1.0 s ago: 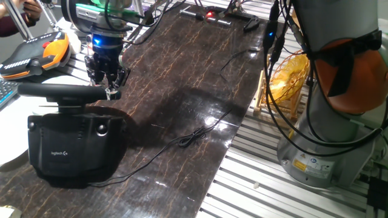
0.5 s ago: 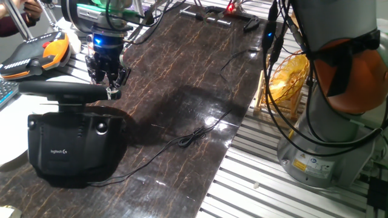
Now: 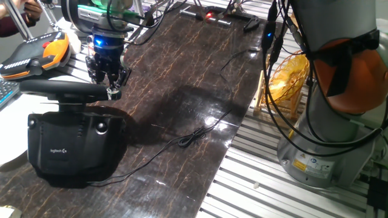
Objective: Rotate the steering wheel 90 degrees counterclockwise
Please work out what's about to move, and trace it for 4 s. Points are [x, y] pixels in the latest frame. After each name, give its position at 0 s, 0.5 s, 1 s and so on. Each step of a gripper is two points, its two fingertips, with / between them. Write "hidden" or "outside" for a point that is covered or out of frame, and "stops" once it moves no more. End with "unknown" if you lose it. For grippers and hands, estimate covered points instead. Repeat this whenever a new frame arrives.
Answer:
gripper: [101, 94]/[110, 97] [101, 93]/[109, 97] [95, 85]/[114, 93] [98, 71]/[119, 78] [107, 64]/[117, 66] [119, 57]/[119, 57] [129, 54]/[129, 54] [133, 53]/[134, 53] [137, 53]/[137, 53]

